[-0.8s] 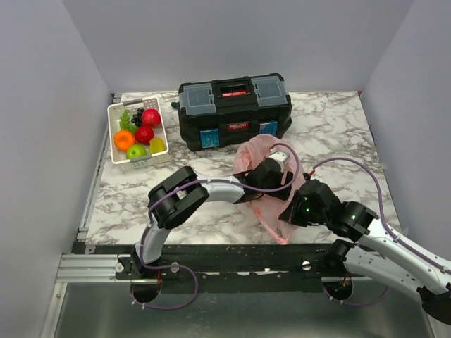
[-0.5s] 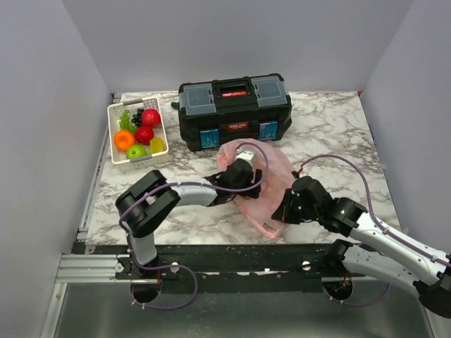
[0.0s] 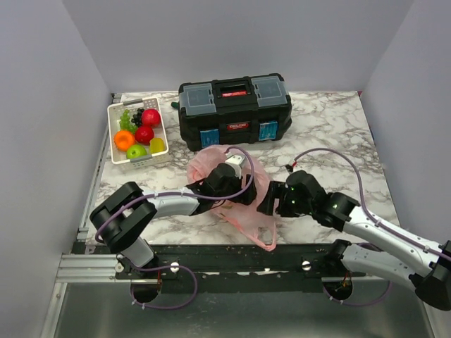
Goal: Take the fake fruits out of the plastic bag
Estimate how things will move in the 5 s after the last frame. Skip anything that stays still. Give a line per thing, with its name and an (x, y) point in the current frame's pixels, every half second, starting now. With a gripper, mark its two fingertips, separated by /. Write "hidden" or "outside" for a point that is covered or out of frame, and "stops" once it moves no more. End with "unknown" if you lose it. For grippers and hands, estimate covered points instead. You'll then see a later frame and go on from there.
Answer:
pink plastic bag: (234, 191) (240, 191) (245, 191) (246, 189) (247, 189) (250, 188) (257, 186) stops
green avocado: hidden hidden hidden hidden hidden hidden (246, 160) (199, 136) hidden (148, 126) (137, 119)
robot's left gripper: (240, 189)/(256, 195) (243, 187)/(259, 192) (249, 181)/(265, 186) (255, 186)/(271, 191) (257, 186)/(270, 191) (254, 183)/(267, 190) (251, 169)/(261, 178) (198, 139)/(213, 141) (158, 141)/(169, 131) (147, 132)/(151, 118) (131, 125)/(135, 111)
robot's right gripper: (258, 208)/(275, 209) (273, 189)/(274, 189) (277, 190)/(277, 190) (276, 190)/(276, 190) (277, 190)/(277, 190) (279, 188)/(279, 188) (287, 183)/(287, 183) (289, 180)/(293, 180) (283, 176)/(302, 180) (283, 176)/(303, 180) (286, 177)/(305, 182)

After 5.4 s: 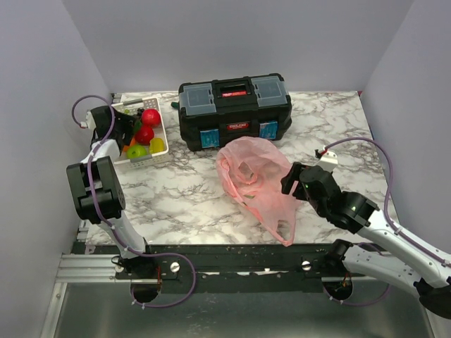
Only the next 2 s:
robot's left gripper: (132, 131)/(135, 117) (130, 133)/(134, 114) (167, 128)/(176, 111) (190, 118)/(208, 120) (147, 116)/(172, 134)
robot's right gripper: (283, 179)/(302, 183) (283, 179)/(302, 183) (282, 176)/(303, 180) (296, 156)/(319, 161) (324, 144)/(348, 148)

